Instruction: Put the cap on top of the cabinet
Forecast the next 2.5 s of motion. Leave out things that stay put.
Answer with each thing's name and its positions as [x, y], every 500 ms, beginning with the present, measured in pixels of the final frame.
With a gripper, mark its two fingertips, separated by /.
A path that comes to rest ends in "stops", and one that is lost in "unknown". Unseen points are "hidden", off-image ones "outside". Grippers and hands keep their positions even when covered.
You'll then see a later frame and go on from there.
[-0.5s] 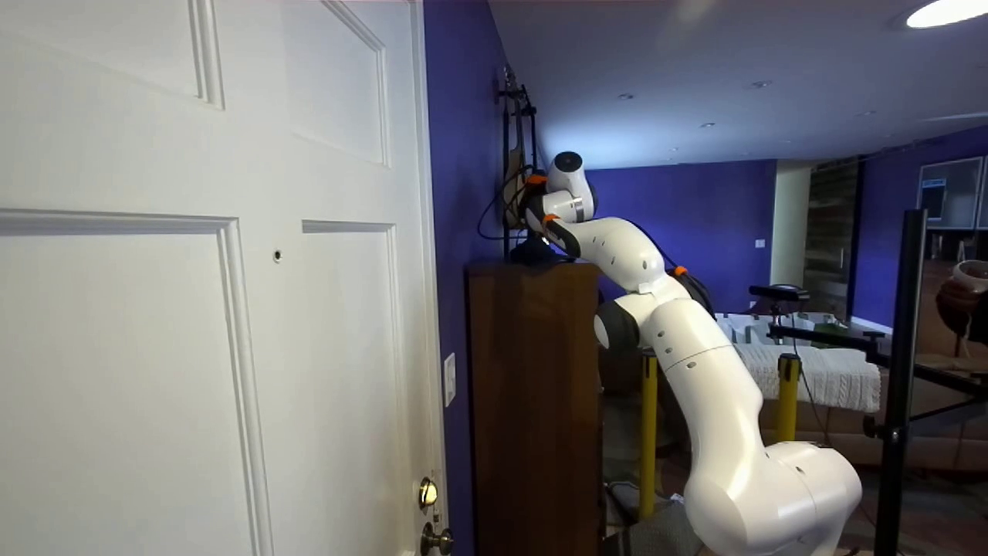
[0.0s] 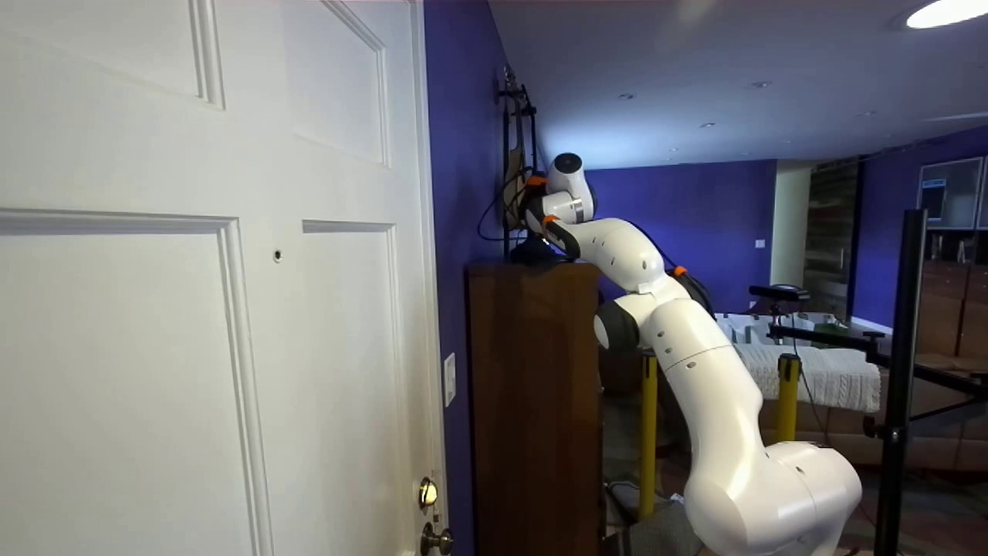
gripper: [549, 231]/[558, 208] [547, 230]/[553, 207] [549, 216]/[546, 192] [554, 215]/[541, 194] [561, 219]/[538, 203] [563, 214]/[535, 202]

